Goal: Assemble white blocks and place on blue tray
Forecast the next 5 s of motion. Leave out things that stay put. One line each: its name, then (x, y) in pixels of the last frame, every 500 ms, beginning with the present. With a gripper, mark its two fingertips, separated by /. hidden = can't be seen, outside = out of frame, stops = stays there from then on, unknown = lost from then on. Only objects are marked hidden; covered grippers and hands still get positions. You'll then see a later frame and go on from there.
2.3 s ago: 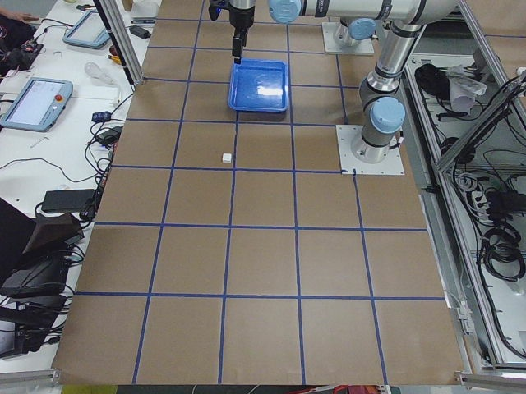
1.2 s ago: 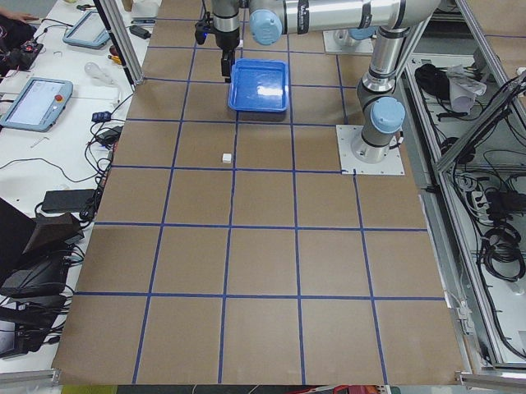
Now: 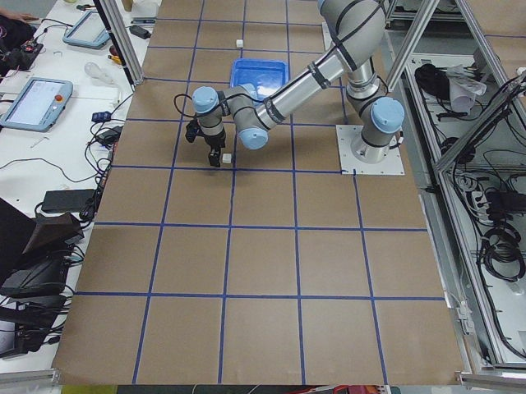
white block: (227, 158) (227, 158) (227, 158) (227, 151) (228, 128) hidden hidden (256, 84) (256, 84) (256, 84) hidden
robot's left gripper: (219, 166)/(223, 148) (224, 166)/(228, 150) (226, 165)/(229, 154) (226, 160)/(228, 153) (229, 127)/(230, 121) (246, 92)/(246, 86) (258, 83)/(257, 78) (256, 87)/(255, 82) (257, 89)/(256, 80) (251, 88)/(250, 73) (247, 92)/(244, 77)
robot's right gripper: outside outside outside outside (258, 4)/(240, 2) (252, 25)/(235, 25) (249, 35)/(233, 36) (248, 41)/(232, 41) (247, 44)/(235, 45) (243, 44)/(237, 44) (242, 44)/(235, 44)

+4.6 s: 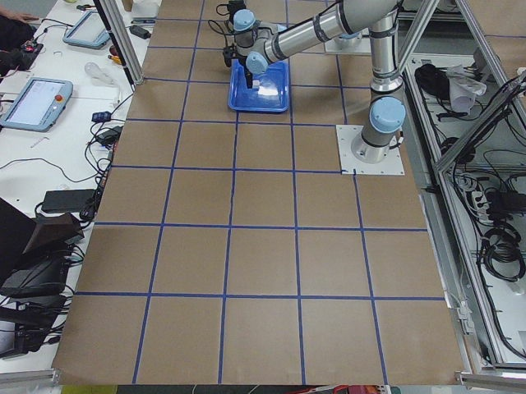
robot's left gripper: (250, 88)/(248, 73) (247, 92)/(245, 77) (253, 91)/(253, 88) stops
robot's right gripper: (243, 43)/(236, 44) (242, 44)/(235, 44) (249, 56)/(241, 56) (257, 68)/(250, 68) (258, 75)/(251, 75) (257, 78)/(250, 78) (257, 79)/(250, 78) (257, 81)/(250, 81) (258, 82)/(251, 81) (259, 82)/(252, 82) (262, 81)/(249, 81)

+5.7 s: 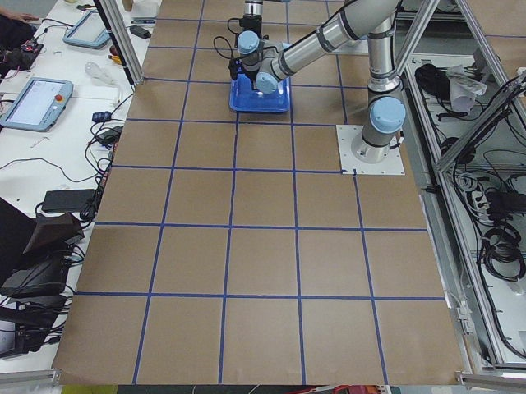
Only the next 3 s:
robot's left gripper: (256, 87)/(256, 87) (249, 82)/(249, 82) (237, 63)/(237, 63) (237, 56)/(237, 54) (237, 59)/(238, 50) (236, 61)/(237, 44) (232, 60)/(235, 43)
robot's right gripper: (260, 59)/(242, 58) (253, 24)/(234, 22) outside outside outside outside outside

